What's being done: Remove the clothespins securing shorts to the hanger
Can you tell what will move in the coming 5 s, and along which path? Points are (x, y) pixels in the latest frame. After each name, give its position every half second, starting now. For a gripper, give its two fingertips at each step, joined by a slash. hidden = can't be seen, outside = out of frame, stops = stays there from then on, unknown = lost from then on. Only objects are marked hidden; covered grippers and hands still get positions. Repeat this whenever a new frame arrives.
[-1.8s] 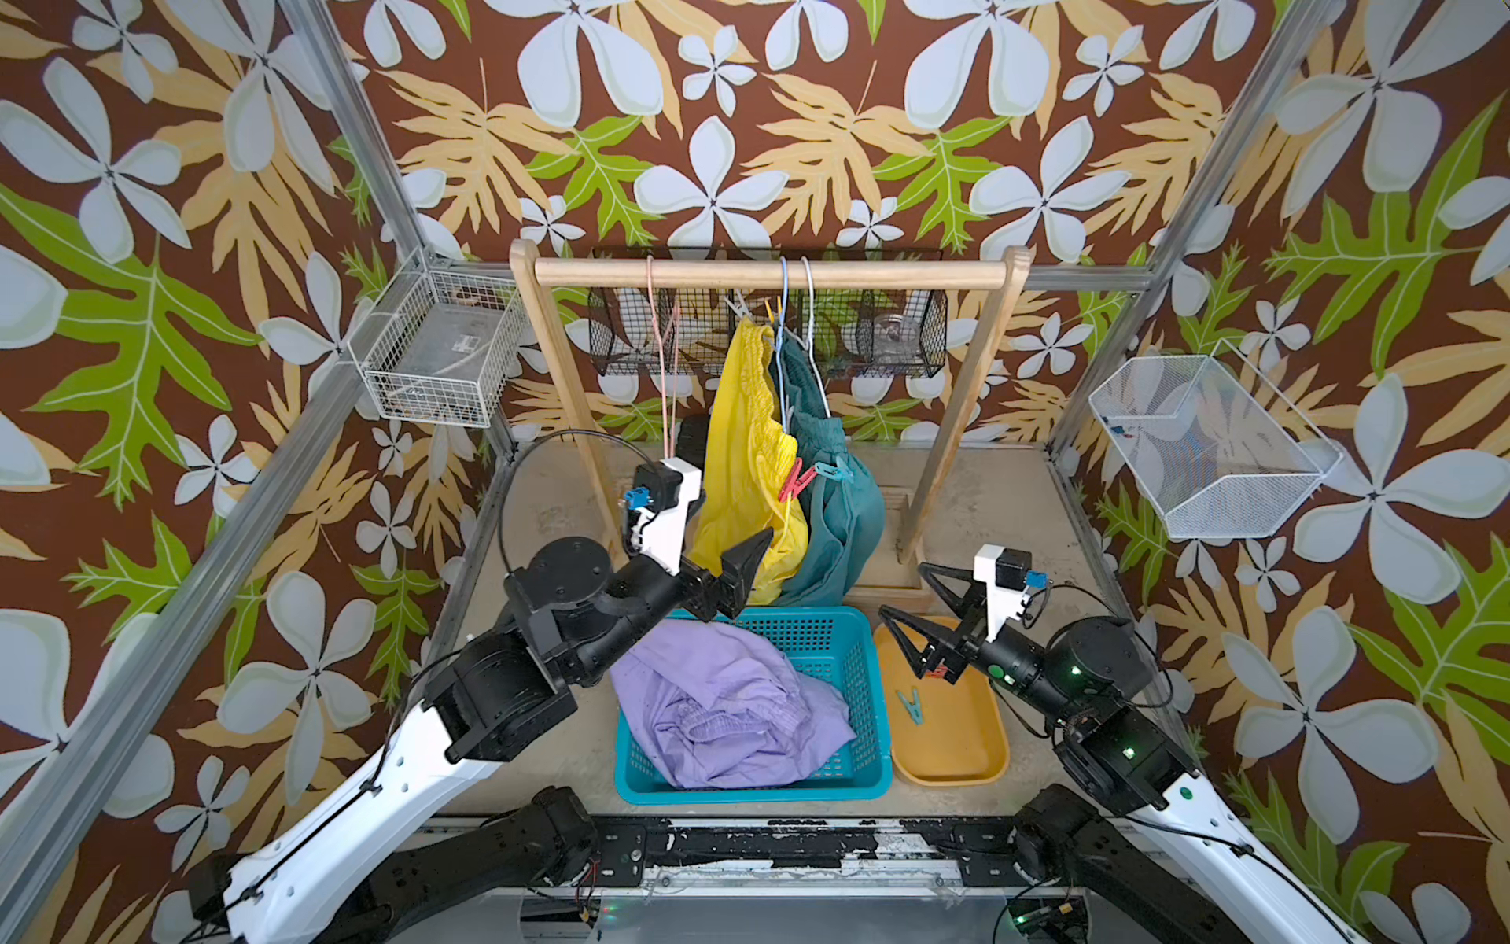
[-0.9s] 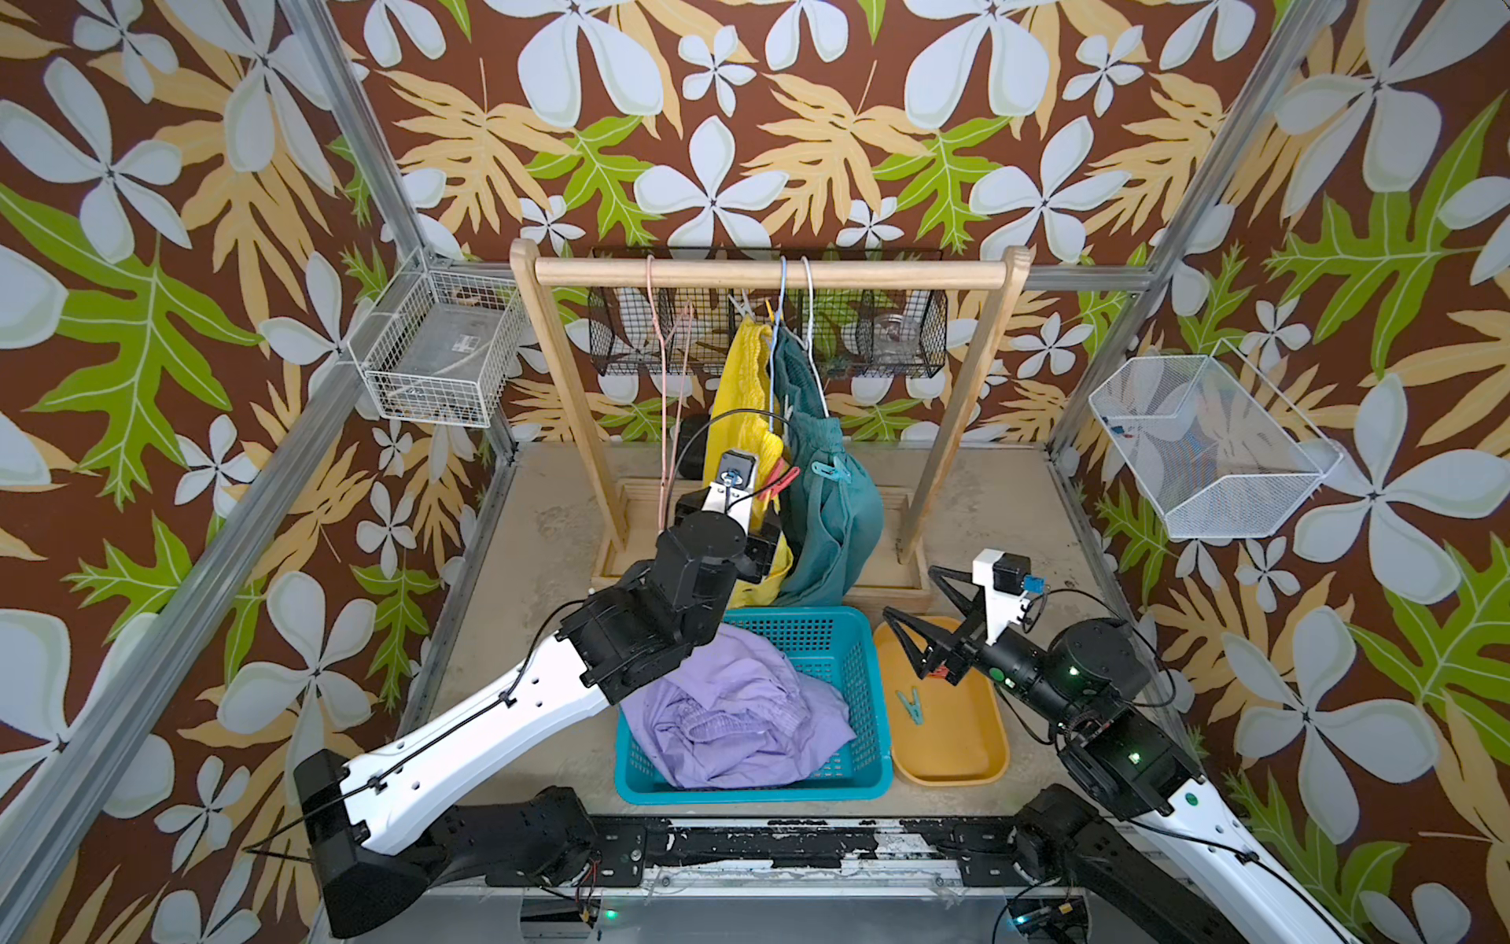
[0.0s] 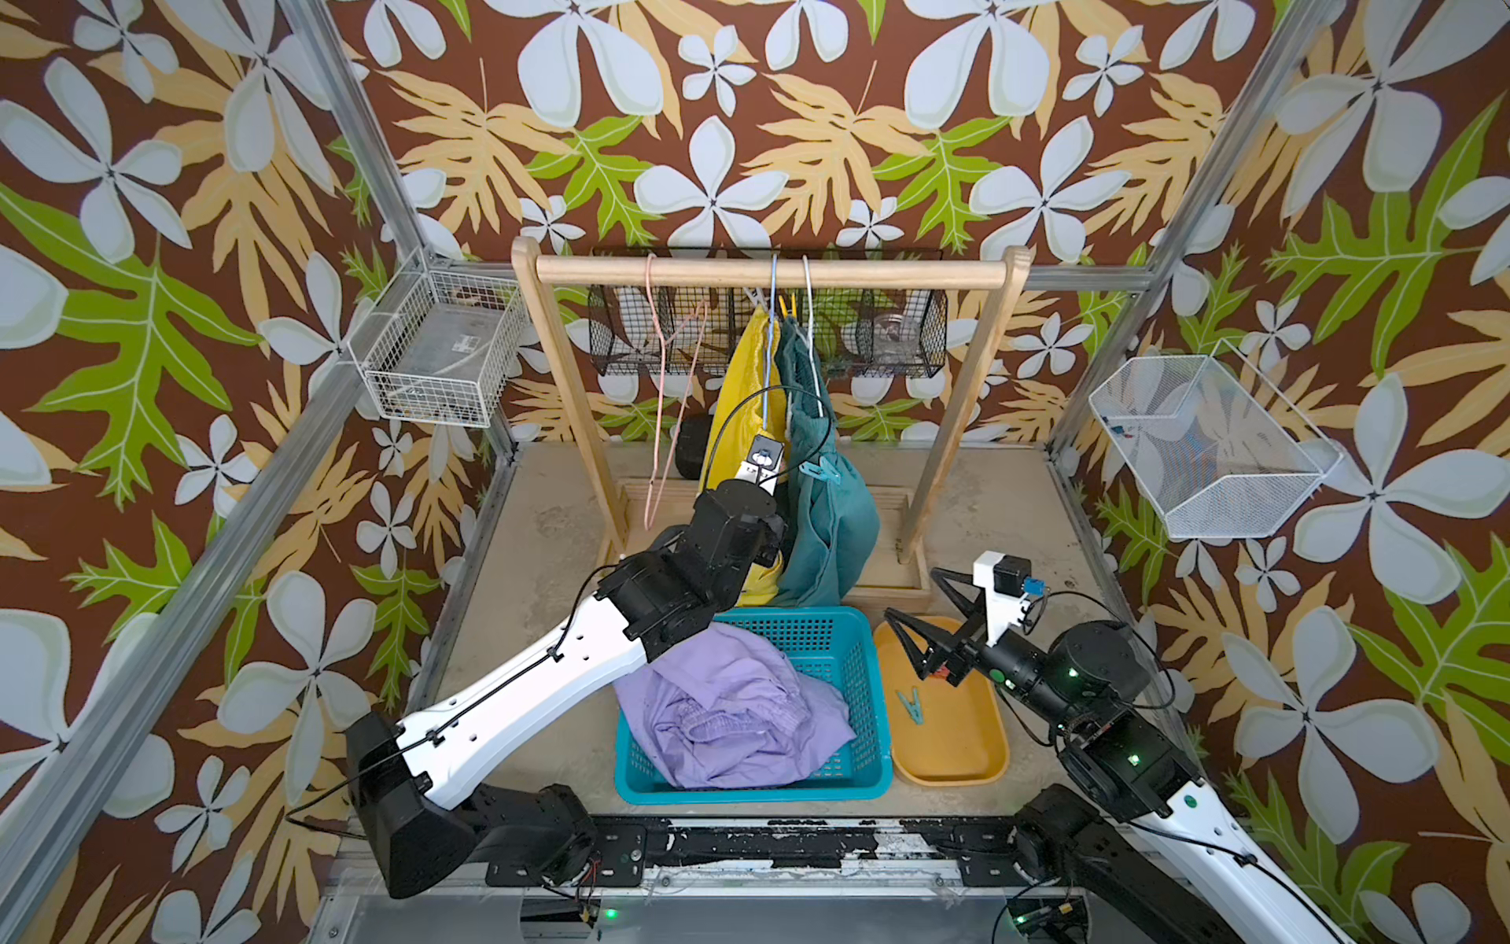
yellow shorts: (750, 463) (749, 460) (733, 460) (722, 461) (720, 466) (722, 477) (717, 500) (708, 505) (708, 477) (635, 452) (563, 428)
light blue wire hanger: (769, 382) (753, 378) (723, 379) (707, 390) (701, 407) (707, 430) (710, 467) (691, 477) (668, 458) (524, 477) (381, 496)
grey clothespin: (760, 300) (772, 294) (752, 270) (742, 274) (750, 276) (765, 292) (767, 321) (750, 319) (743, 257) (587, 183) (431, 108)
red clothespin: hidden hidden hidden hidden (635, 538) (646, 551) hidden (625, 614) (602, 614) (509, 657) (417, 701)
robot's left gripper: (751, 488)/(761, 492) (731, 474)/(736, 476) (703, 470)/(709, 471) (673, 508)/(678, 510) (659, 526)/(665, 529) (665, 541)/(670, 544) (656, 565)/(661, 568) (636, 586)/(641, 588) (618, 567)/(623, 569) (564, 540)/(572, 542) (488, 597)/(495, 601)
robot's right gripper: (888, 611)/(930, 574) (890, 612)/(934, 575) (894, 616)/(938, 577) (883, 647)/(915, 596) (867, 648)/(898, 600) (864, 646)/(897, 599) (865, 646)/(898, 601) (860, 650)/(894, 607) (858, 651)/(892, 606) (830, 666)/(863, 613) (821, 655)/(854, 601)

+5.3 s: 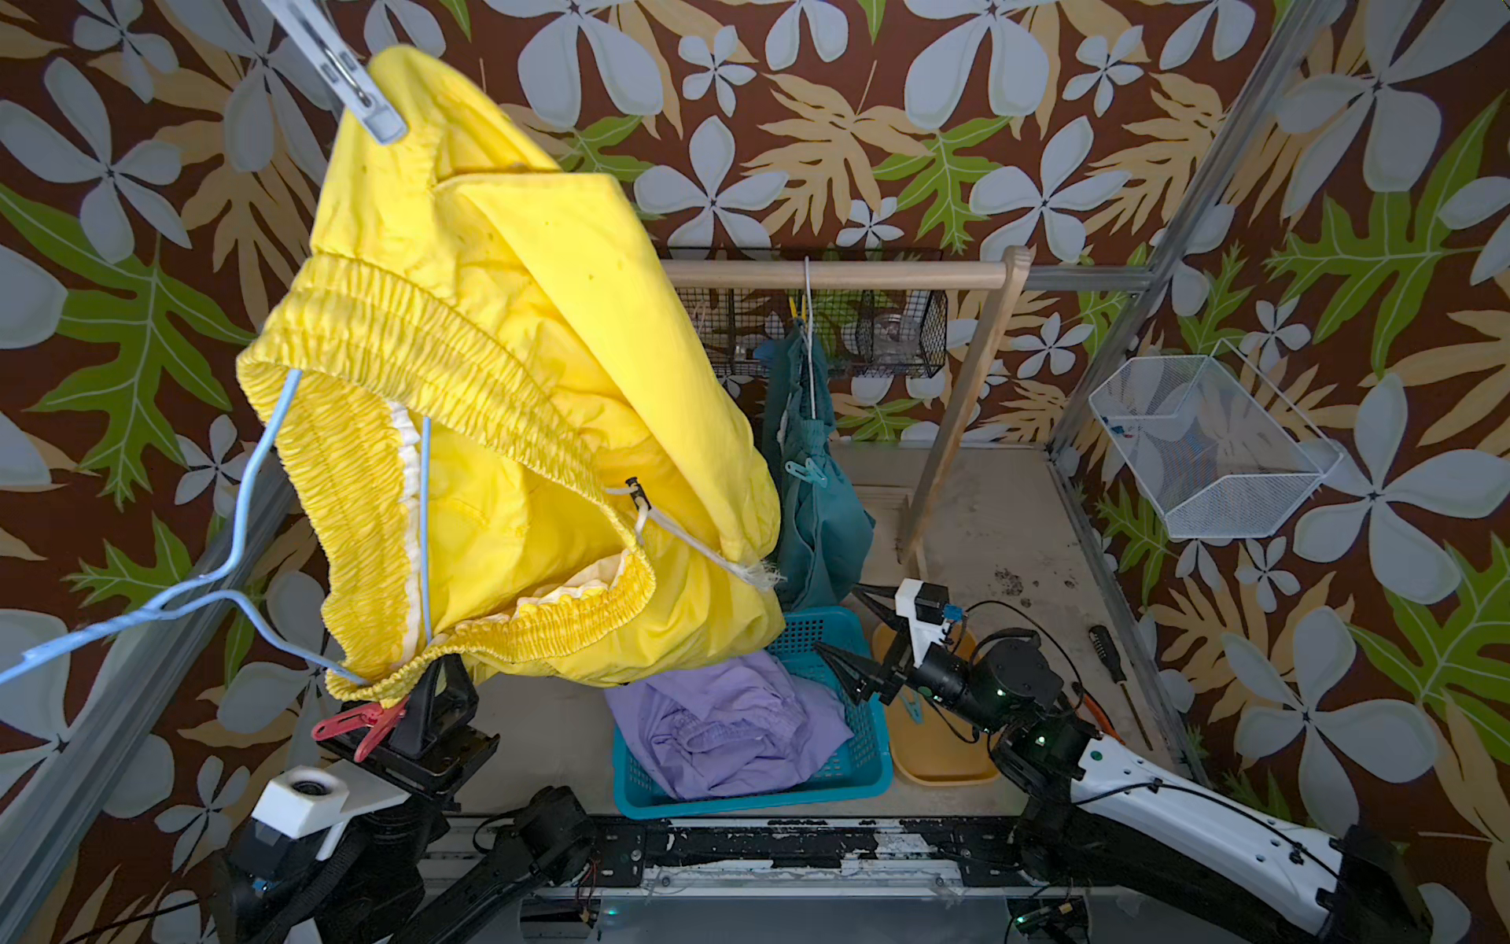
yellow shorts: (519, 413) (629, 493) (738, 573) (828, 641) (839, 653) (838, 643) (802, 649) (777, 646) (769, 632) (779, 636) (789, 639)
light blue wire hanger: (295, 507) (489, 519) (683, 531) (853, 544) (914, 550) (899, 525) (819, 529) (777, 528) (769, 500) (781, 512) (793, 524)
grey clothespin: (337, 64) (583, 198) (828, 332) (1034, 451) (1077, 501) (1062, 497) (958, 470) (895, 445) (873, 418) (891, 430) (910, 441)
red clothespin: (361, 727) (468, 697) (575, 666) (679, 636) (754, 603) (747, 577) (687, 609) (659, 619) (663, 597) (671, 609) (678, 621)
robot's left gripper: (442, 627)/(450, 630) (484, 649)/(491, 654) (636, 649)/(640, 655) (725, 630)/(728, 637) (785, 626)/(786, 632) (777, 587)/(778, 592) (720, 623)/(723, 627) (683, 621)/(686, 626) (688, 595)/(692, 599) (732, 577)/(734, 582) (769, 632)/(771, 637)
robot's right gripper: (817, 643)/(851, 589) (848, 593)/(885, 550) (864, 558)/(889, 517) (849, 617)/(866, 576) (855, 620)/(877, 591) (850, 620)/(874, 597) (803, 646)/(827, 620) (789, 632)/(820, 606) (858, 641)/(883, 611) (843, 659)/(855, 625) (787, 705)/(796, 672)

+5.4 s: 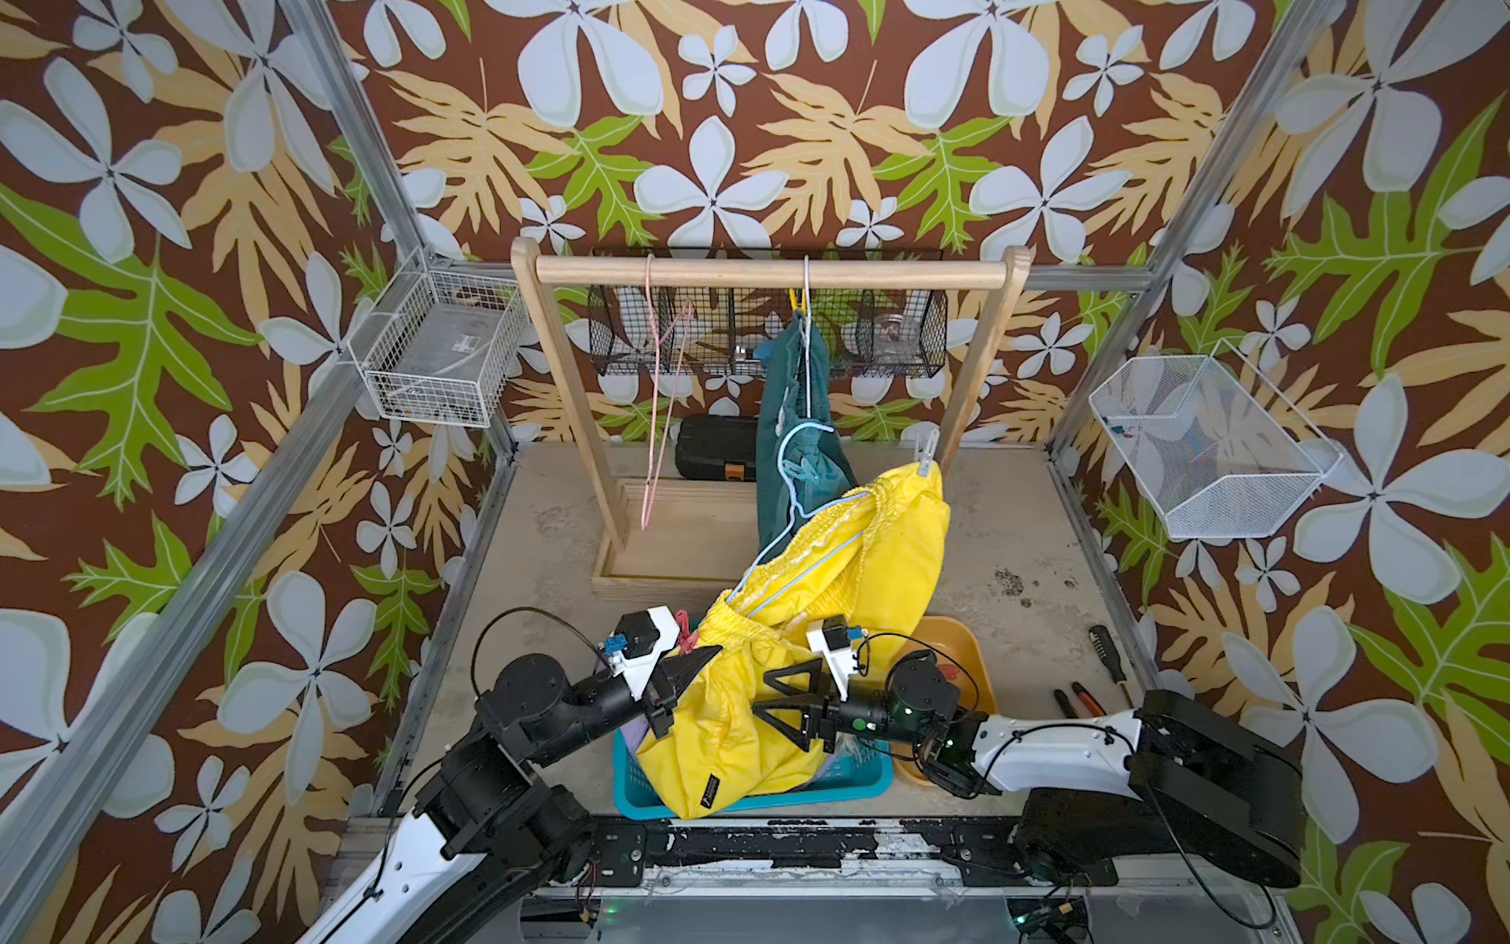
yellow shorts: (797, 642) (779, 649) (781, 661) (788, 668) (790, 677) (797, 682) (800, 684) (801, 684) (802, 684) (798, 678) (797, 668)
light blue wire hanger: (802, 533) (783, 538) (788, 552) (809, 578) (821, 607) (835, 614) (840, 621) (841, 622) (842, 623) (831, 611) (816, 590)
grey clothespin: (925, 451) (887, 460) (892, 477) (922, 498) (951, 517) (970, 538) (979, 552) (982, 554) (986, 557) (1002, 530) (1015, 525)
red clothespin: (684, 630) (677, 637) (682, 647) (691, 663) (691, 675) (696, 675) (698, 682) (699, 682) (701, 682) (697, 670) (684, 661)
robot's left gripper: (720, 639)/(722, 643) (706, 645)/(709, 649) (708, 653)/(711, 657) (717, 664)/(719, 669) (717, 672)/(719, 677) (724, 675)/(726, 680) (725, 678)/(726, 684) (726, 680)/(727, 686) (726, 679)/(728, 685) (724, 678)/(726, 683) (709, 660)/(712, 665)
robot's right gripper: (756, 706)/(766, 678) (775, 700)/(784, 663) (900, 595)/(941, 559) (968, 519)/(977, 496) (989, 516)/(981, 496) (985, 528)/(975, 505) (975, 537)/(964, 512) (969, 534)/(963, 521) (969, 531)/(966, 524) (990, 491)/(991, 482) (1018, 484)/(1025, 480)

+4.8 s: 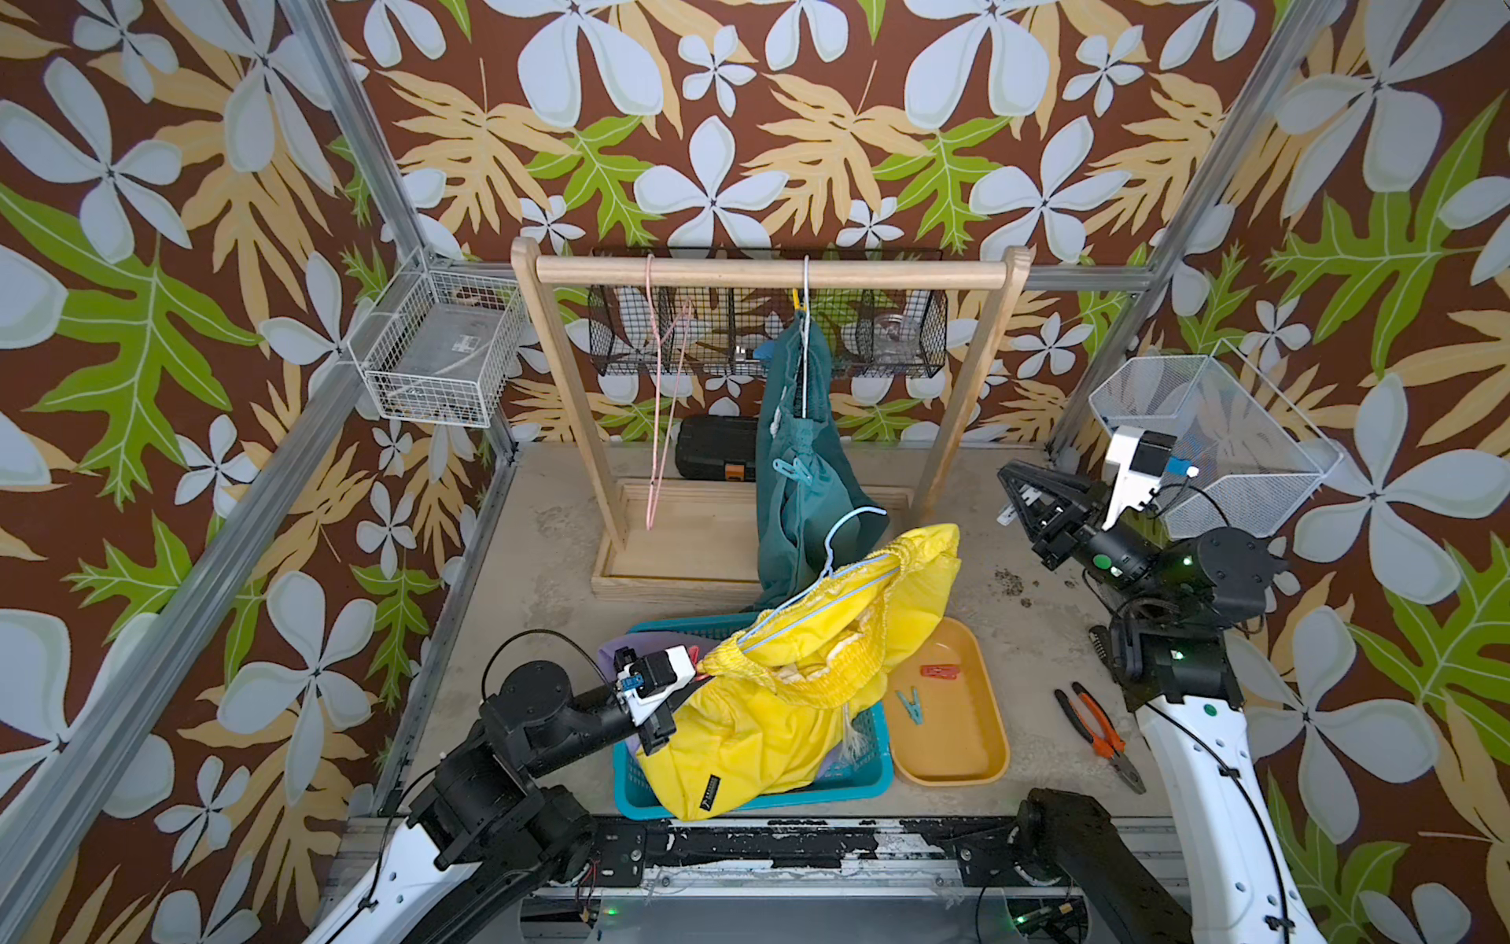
light blue wire hanger: (823, 602) (805, 571) (795, 555) (794, 551) (795, 551) (792, 554) (789, 553) (789, 552) (790, 554) (790, 558) (811, 584)
grey clothespin: (1015, 510) (1015, 549) (998, 584) (975, 620) (942, 655) (925, 671) (921, 677) stops
red clothespin: (694, 661) (668, 662) (660, 660) (662, 656) (663, 654) (660, 657) (658, 658) (660, 656) (661, 655) (666, 654) (696, 650)
robot's left gripper: (719, 664)/(721, 669) (703, 655)/(706, 661) (695, 651)/(698, 657) (698, 645)/(701, 650) (700, 644)/(703, 649) (694, 648)/(697, 653) (692, 649)/(695, 654) (695, 646)/(698, 651) (694, 646)/(697, 651) (695, 646)/(698, 651) (721, 658)/(724, 663)
robot's right gripper: (1004, 471)/(1010, 465) (1022, 504)/(1030, 502) (996, 546)/(1003, 546) (962, 586)/(970, 586) (931, 619)/(939, 619) (914, 631)/(923, 630) (913, 643)/(922, 642) (911, 644)/(921, 644) (908, 643)/(924, 642) (945, 601)/(964, 597) (940, 610)/(958, 592)

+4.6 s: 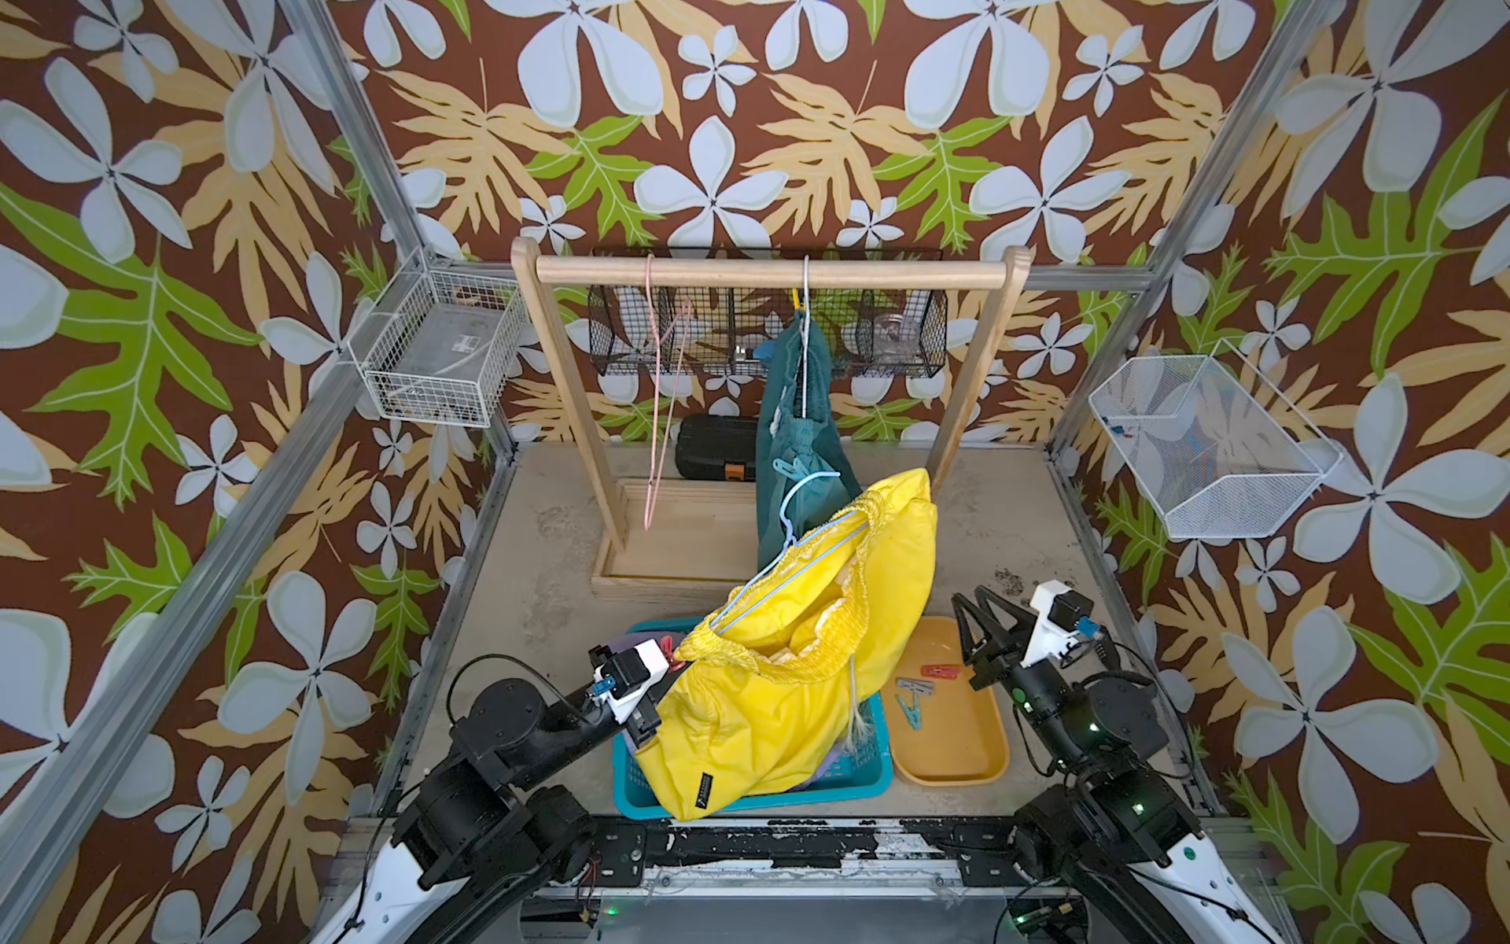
light blue wire hanger: (790, 559) (816, 590) (821, 592) stops
red clothespin: (668, 654) (703, 649) stops
robot's left gripper: (699, 646)/(701, 651) (724, 660)/(727, 665) (729, 661)/(731, 666) (729, 661)/(731, 666) (726, 662)/(728, 667) (726, 662)/(728, 666) (726, 662)/(728, 666) (724, 662)/(726, 667) (707, 634)/(736, 703) (716, 633)/(739, 684) (725, 648)/(732, 663)
robot's right gripper: (954, 596)/(974, 590) (938, 610)/(955, 590) (927, 585)/(941, 564) (869, 599)/(893, 572) (845, 560)/(873, 532) (822, 561)/(847, 534) (815, 556)/(835, 534) (820, 546)/(823, 542) (824, 555)/(827, 552) stops

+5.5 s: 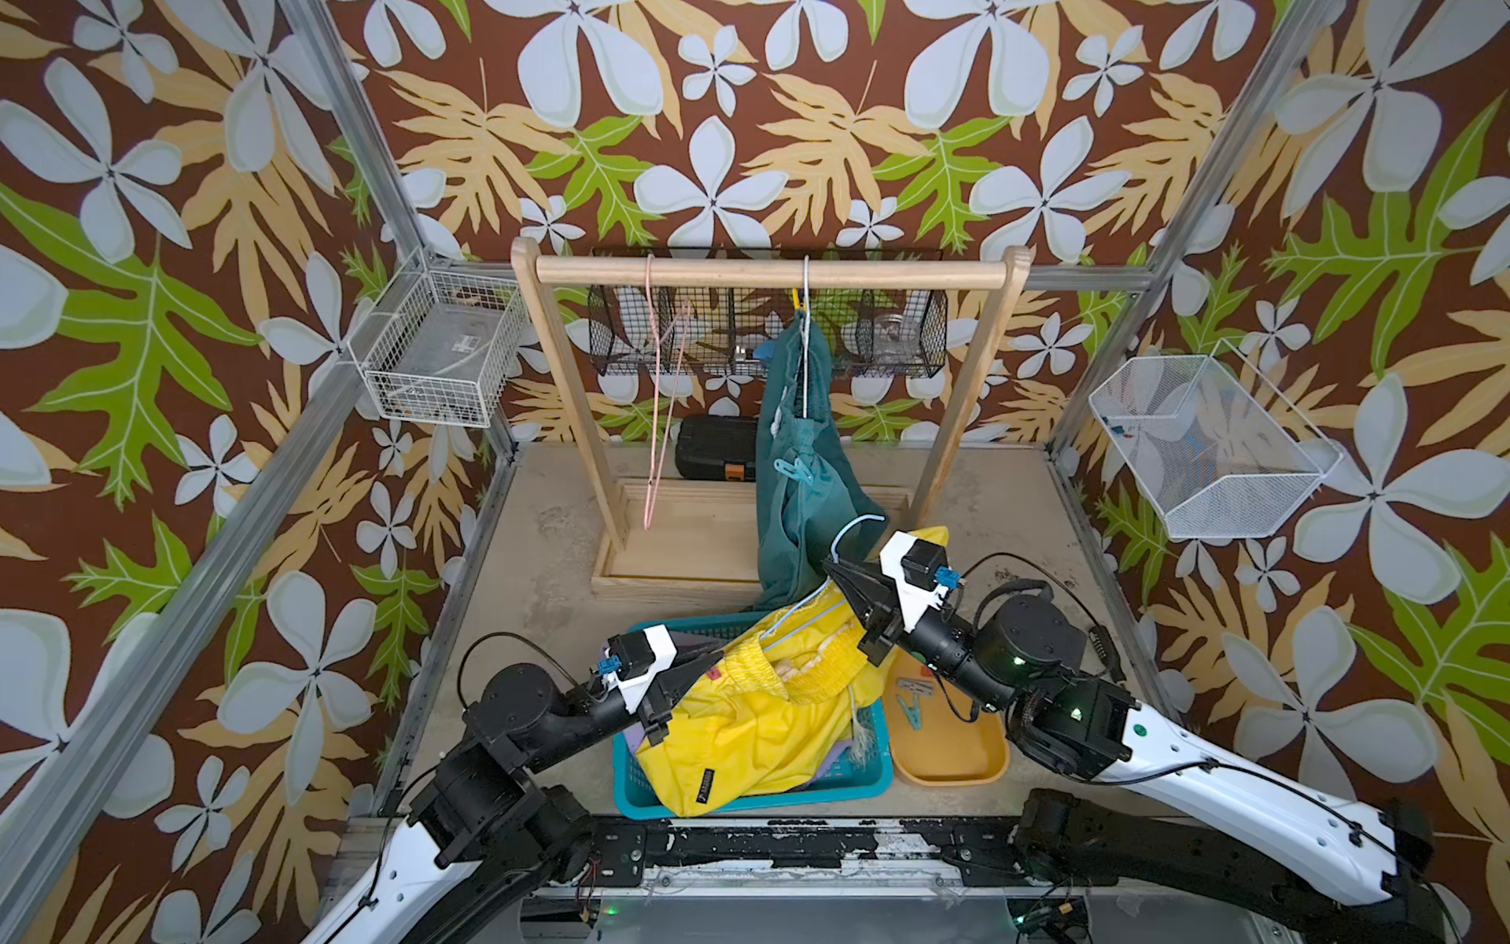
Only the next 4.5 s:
yellow shorts: (790, 680) (786, 684) (764, 696) (767, 696) stops
light blue wire hanger: (819, 607) (812, 602) (764, 632) (769, 654) (774, 651) stops
red clothespin: (713, 654) (658, 637) (649, 632) (656, 632) (683, 657) (710, 681) (729, 694) (736, 687) (740, 680) (736, 670)
robot's left gripper: (719, 645)/(722, 652) (655, 614)/(660, 620) (643, 608)/(648, 612) (651, 607)/(657, 611) (676, 617)/(681, 622) (721, 659)/(724, 666) (742, 677)/(744, 684) (750, 666)/(751, 674) (752, 663)/(754, 670) (744, 632)/(760, 703)
robot's right gripper: (826, 562)/(829, 558) (816, 556)/(819, 553) (743, 601)/(746, 597) (740, 616)/(742, 613) (744, 633)/(761, 615) (806, 659)/(822, 617) (788, 713)/(787, 661) (760, 711)/(756, 661) (740, 699)/(737, 663) (738, 685)/(737, 670)

